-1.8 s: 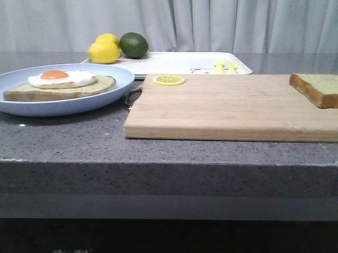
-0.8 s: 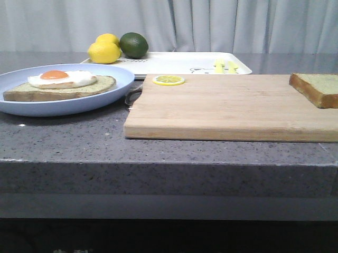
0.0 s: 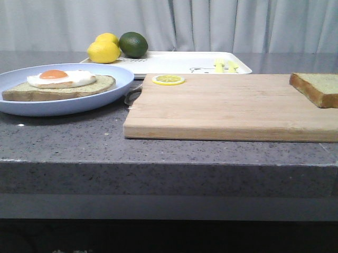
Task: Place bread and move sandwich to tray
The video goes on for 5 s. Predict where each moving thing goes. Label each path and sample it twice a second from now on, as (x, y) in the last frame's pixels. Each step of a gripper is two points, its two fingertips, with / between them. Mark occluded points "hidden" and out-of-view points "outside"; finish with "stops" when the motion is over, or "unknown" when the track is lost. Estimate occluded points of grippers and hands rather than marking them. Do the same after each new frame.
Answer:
plain bread slice: (323, 90) (323, 90) (323, 90) (323, 90) (323, 90) (323, 90) (319, 80) (247, 40) (119, 18) (52, 62) (57, 65)
right gripper: outside outside outside outside outside outside outside outside outside (84, 42)/(95, 48) (89, 39)/(106, 55)

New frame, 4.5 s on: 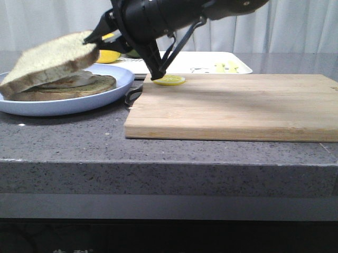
plain bread slice: (50, 63) (58, 65) (64, 69) (66, 73) (66, 73) (66, 73) (66, 73) (66, 73) (73, 54) (80, 35) (121, 28)
light blue plate: (60, 90) (60, 90) (60, 90) (60, 90) (60, 90) (60, 90) (60, 90) (60, 90) (66, 71) (71, 51) (113, 42)
bread slice with fried egg: (60, 87) (60, 87) (60, 87) (60, 87) (60, 87) (60, 87) (60, 87) (60, 87) (65, 68) (70, 50) (112, 42)
left gripper: outside outside outside outside outside outside outside (11, 87)/(2, 96) (16, 63)/(7, 70) (22, 39)/(12, 45) (69, 30)/(60, 35)
right gripper: (84, 42)/(95, 48) (90, 39)/(106, 55) (103, 36)/(124, 60) (131, 35)/(151, 60) outside outside outside outside outside outside outside

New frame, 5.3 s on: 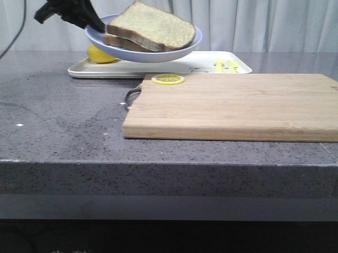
plain bread slice: (152, 27) (156, 37) (166, 40) (166, 45) (166, 49) stops
light blue plate: (144, 40) (150, 46) (163, 48) (161, 57) (161, 60) stops
bread slice with fried egg: (143, 41) (149, 50) (160, 51) (160, 57) (160, 60) stops
left gripper: (105, 31)/(96, 35) (114, 41)/(105, 45) (130, 36)/(120, 42) (130, 45)/(119, 52) (128, 37)/(116, 45) (118, 20)/(109, 25) outside outside outside outside outside

